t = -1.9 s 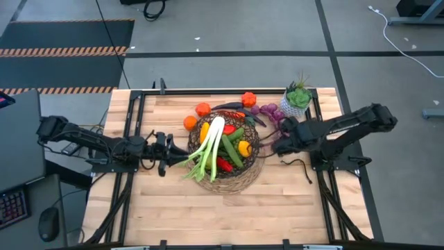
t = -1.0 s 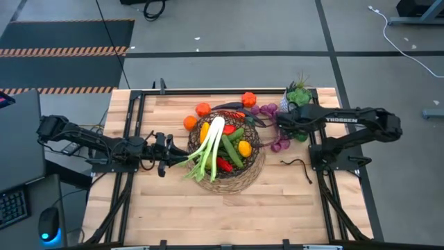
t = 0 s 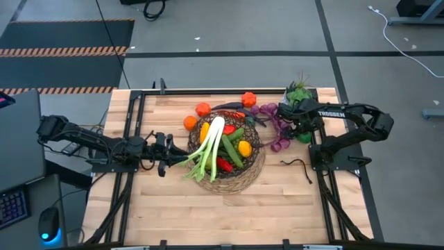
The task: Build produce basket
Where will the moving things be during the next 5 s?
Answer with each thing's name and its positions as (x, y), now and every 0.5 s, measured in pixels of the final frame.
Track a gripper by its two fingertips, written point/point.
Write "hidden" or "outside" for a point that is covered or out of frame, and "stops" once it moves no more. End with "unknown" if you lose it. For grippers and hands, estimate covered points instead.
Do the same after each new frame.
green bell pepper: (303, 135) (302, 132) (284, 124) (243, 134) (237, 137) (234, 138) stops
robot's left gripper: (189, 154)/(188, 158) (189, 154)/(188, 158) (189, 153)/(188, 157) (189, 150)/(189, 154) (189, 152)/(188, 156) (188, 156)/(188, 159) (188, 143)/(189, 146) (187, 120)/(189, 123) (174, 109)/(180, 117) (177, 113)/(180, 126) (185, 114)/(186, 126)
robot's right gripper: (296, 137)/(309, 132) (296, 134)/(306, 130) (277, 126)/(287, 121) (240, 138)/(247, 131) (232, 144)/(239, 136) (229, 138)/(239, 127) (227, 138)/(236, 124) (224, 126)/(235, 110) (222, 122)/(232, 106) (222, 127)/(232, 112) (223, 128)/(232, 113)

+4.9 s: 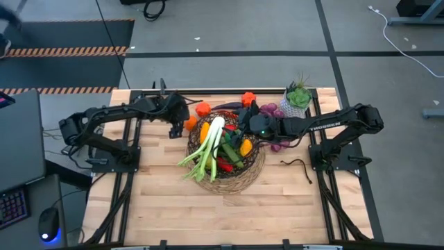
round orange: (190, 123) (190, 122) (191, 122) (191, 120) (192, 119) (193, 117) (193, 115) (194, 112) stops
robot's left gripper: (183, 115)/(184, 128) (185, 117)/(187, 130) (182, 114)/(184, 126) (180, 116)/(180, 129) (181, 111)/(183, 124) (184, 111)/(185, 123) (190, 111)/(190, 124) (191, 111)/(193, 124) (191, 110)/(192, 120) (182, 103)/(183, 108) (181, 98)/(183, 102)
robot's right gripper: (223, 128)/(232, 113) (224, 128)/(233, 113) (226, 127)/(235, 113) (226, 127)/(235, 113) (226, 127)/(235, 113) (226, 128)/(235, 113) (226, 128)/(235, 114) (226, 128)/(235, 114) (226, 128)/(235, 114) (227, 128)/(235, 114) (223, 118)/(233, 103)

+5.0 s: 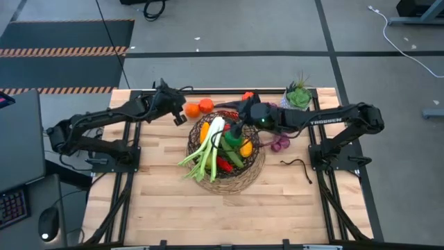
round orange: (193, 110) (193, 110) (193, 110) (192, 110) (188, 108) (186, 105) (202, 119) (218, 133) (217, 135) (220, 140) (232, 156)
robot's left gripper: (181, 98)/(183, 102) (183, 98)/(186, 104) (188, 98)/(195, 110) (190, 105)/(197, 116) (187, 106)/(194, 116) (185, 101)/(193, 111) (211, 118)/(214, 131) (221, 125)/(222, 141) (221, 123)/(223, 140) (220, 128)/(221, 145) (221, 124)/(223, 142)
robot's right gripper: (223, 118)/(233, 103) (224, 114)/(233, 100) (225, 115)/(234, 101) (227, 117)/(236, 103) (227, 118)/(235, 104) (228, 119)/(237, 105) (230, 117)/(238, 102) (227, 126)/(234, 110) (216, 131)/(222, 116) (209, 137)/(216, 122) (217, 143)/(223, 129)

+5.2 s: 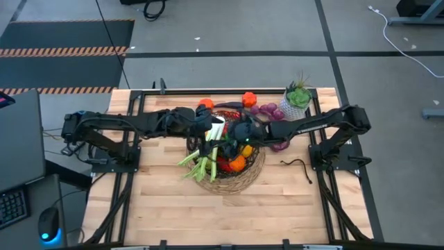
small orange pumpkin: (248, 99) (248, 99) (248, 99) (248, 99) (249, 99) (250, 98) (251, 98) (252, 97) (253, 94) (247, 98) (236, 118)
robot's left gripper: (223, 122)/(226, 140) (220, 121)/(223, 137) (210, 122)/(213, 138) (198, 118)/(201, 134) (189, 121)/(190, 135) (189, 126)/(190, 140) (189, 125)/(190, 139) stops
robot's right gripper: (220, 143)/(227, 129) (232, 131)/(240, 117) (244, 118)/(253, 105) (249, 101)/(259, 92) (246, 98)/(256, 90) (245, 103)/(255, 96) (245, 100)/(255, 93) (246, 102)/(256, 95) (249, 99)/(257, 94) (245, 95)/(253, 90) (236, 125)/(242, 116)

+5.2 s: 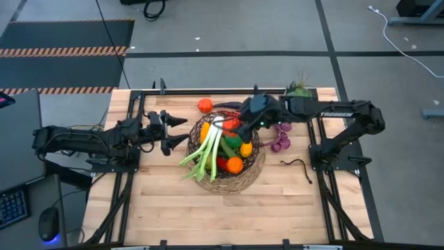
small orange pumpkin: (232, 126) (227, 143) (225, 150) stops
slender purple eggplant: hidden (252, 116) (252, 116) (252, 116) (252, 117) (253, 115) (253, 114) (253, 112) (255, 109) (255, 105) (248, 101)
robot's right gripper: (231, 131)/(237, 120) (229, 135)/(237, 120) (246, 102)/(257, 90) (252, 110)/(261, 100) (248, 119)/(255, 109) (249, 113)/(254, 106) (252, 100)/(254, 97) (249, 105)/(254, 100) (249, 115)/(255, 108) (250, 104)/(252, 102) (245, 104)/(247, 101)

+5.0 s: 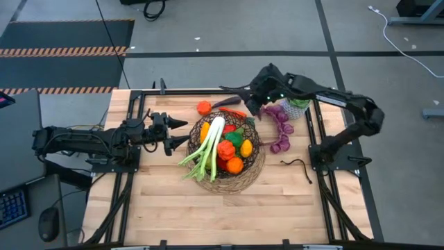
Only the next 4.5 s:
slender purple eggplant: (248, 101) (242, 112) (236, 122) stops
string of purple onions: (278, 127) (278, 127) (278, 127) (278, 127) (278, 127) (278, 127) (279, 128) (275, 127) (259, 121) (240, 129)
robot's right gripper: (245, 104)/(247, 101) (238, 121)/(242, 116) (256, 124)/(264, 116) (275, 135)/(284, 128) (274, 130)/(284, 124) (274, 130)/(284, 125) (274, 131)/(281, 127) (275, 129)/(279, 127) (256, 118)/(260, 115) (232, 128)/(235, 124)

